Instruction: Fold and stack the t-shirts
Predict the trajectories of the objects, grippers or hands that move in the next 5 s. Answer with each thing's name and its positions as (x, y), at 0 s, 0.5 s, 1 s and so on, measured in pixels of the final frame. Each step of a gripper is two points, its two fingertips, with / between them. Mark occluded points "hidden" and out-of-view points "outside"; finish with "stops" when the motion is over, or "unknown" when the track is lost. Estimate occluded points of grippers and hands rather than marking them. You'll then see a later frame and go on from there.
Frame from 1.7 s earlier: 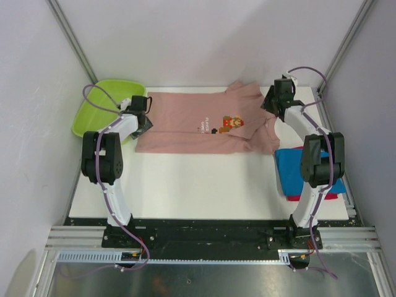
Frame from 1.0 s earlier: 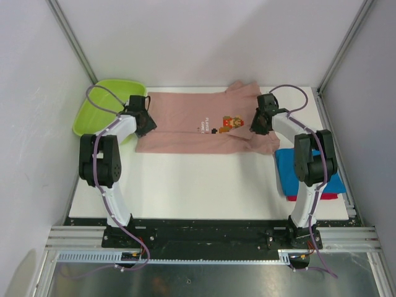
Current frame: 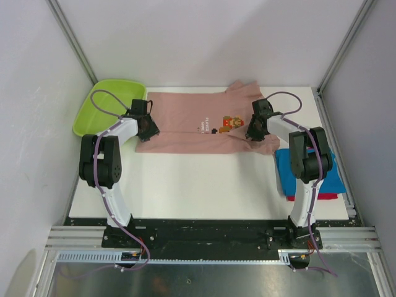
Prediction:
folded blue t-shirt: (309, 171) (309, 171) (309, 171) (309, 171) (309, 171) (309, 171) (309, 171) (309, 171) (313, 173) (317, 174) (317, 174)
robot's right gripper: (248, 138)/(252, 139) (249, 138)/(249, 138) (247, 133)/(247, 133) (236, 119)/(236, 119) (233, 118)/(233, 118) (229, 113)/(233, 114) (244, 114)/(252, 118) (255, 134)/(262, 138) (274, 158)/(280, 163) (285, 156)/(291, 162) (271, 150)/(276, 154)

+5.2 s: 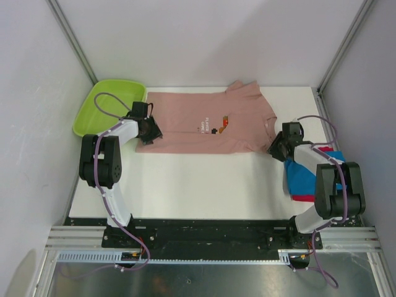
robot's left gripper: (154, 142)/(162, 138) (154, 142)/(162, 138) (154, 143)/(161, 138) (151, 145)/(159, 140) (150, 145)/(158, 140) (138, 151)/(145, 145) (135, 155)/(140, 150) (136, 153)/(140, 148) stops
robot's right gripper: (267, 152)/(273, 155) (270, 149)/(275, 152) (272, 150)/(272, 150) (277, 147)/(277, 147) (278, 152)/(278, 152) (278, 147)/(282, 149) (273, 151)/(277, 154) (272, 154)/(276, 157) stops

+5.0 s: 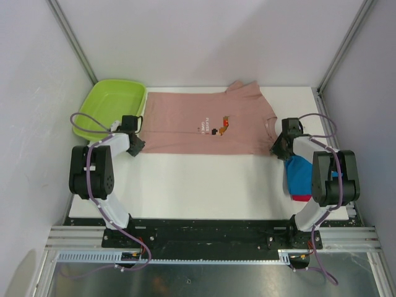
pink printed t-shirt: (211, 122) (211, 122) (211, 130) (211, 139) (210, 149) (209, 156) stops
robot's left gripper: (137, 152)/(139, 150) (138, 151)/(139, 150) (137, 152)/(137, 152) (133, 162)/(133, 162) (129, 178)/(129, 178) (125, 186)/(125, 186) (113, 183)/(125, 171) (142, 131)/(150, 128) (148, 122)/(154, 120) (147, 124)/(152, 122) (144, 125)/(150, 122)
robot's right gripper: (272, 153)/(278, 157) (276, 155)/(276, 155) (277, 158)/(277, 158) (279, 164)/(279, 164) (282, 186)/(282, 186) (282, 194)/(282, 194) (275, 176)/(288, 188) (260, 134)/(273, 142) (256, 121)/(269, 128) stops

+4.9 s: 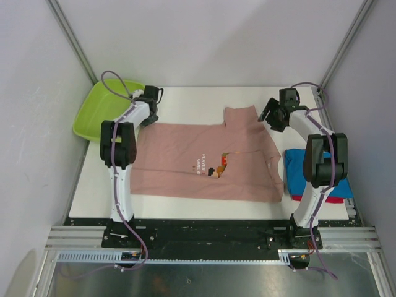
robot's right gripper: (259, 121)/(271, 128) (257, 121)/(269, 128) (257, 122)/(269, 129) (257, 120)/(268, 126) (255, 111)/(266, 116) (250, 112)/(256, 114) (254, 113)/(254, 113) (259, 107)/(259, 107) (263, 109)/(263, 109) (266, 109)/(266, 109) (268, 121)/(268, 121)

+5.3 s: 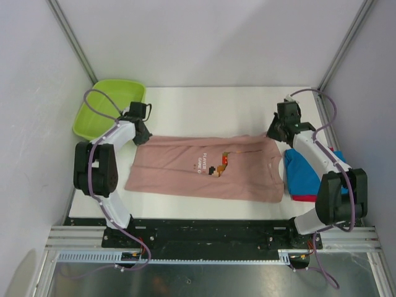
robot's left gripper: (144, 142)/(144, 142) (142, 143)/(142, 143) (139, 152)/(139, 152) (139, 153)/(139, 153) (138, 153)/(138, 153) (136, 157)/(140, 154) (135, 160)/(138, 157) (136, 159)/(136, 159) (133, 153)/(133, 153) (133, 158)/(133, 158) (131, 159)/(131, 159)
robot's right gripper: (270, 135)/(270, 135) (272, 148)/(272, 148) (271, 158)/(271, 158) (271, 161)/(271, 161) (271, 166)/(271, 166) (269, 169)/(269, 169) (269, 170)/(269, 170) (269, 170)/(269, 170) (270, 168)/(270, 168) (269, 173)/(269, 173) (271, 174)/(271, 174)

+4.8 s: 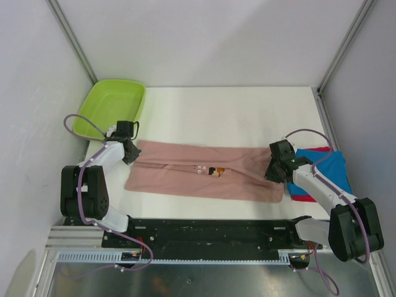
robot's left gripper: (133, 159)/(133, 159) (131, 159)/(131, 159) (129, 164)/(137, 157) (132, 158)/(141, 151) (134, 158)/(142, 152) (134, 158)/(142, 152) (134, 158)/(142, 152) (137, 158)/(146, 152) (153, 154)/(163, 149) (203, 160)/(213, 160) (220, 173)/(228, 174)
robot's right gripper: (268, 178)/(268, 178) (270, 174)/(270, 174) (263, 171)/(272, 175) (246, 154)/(254, 156) (245, 157)/(249, 158) (242, 163)/(242, 163) (233, 172)/(233, 172) (226, 182)/(229, 182) (245, 166)/(254, 167) (256, 172)/(262, 174) (261, 176)/(261, 176)

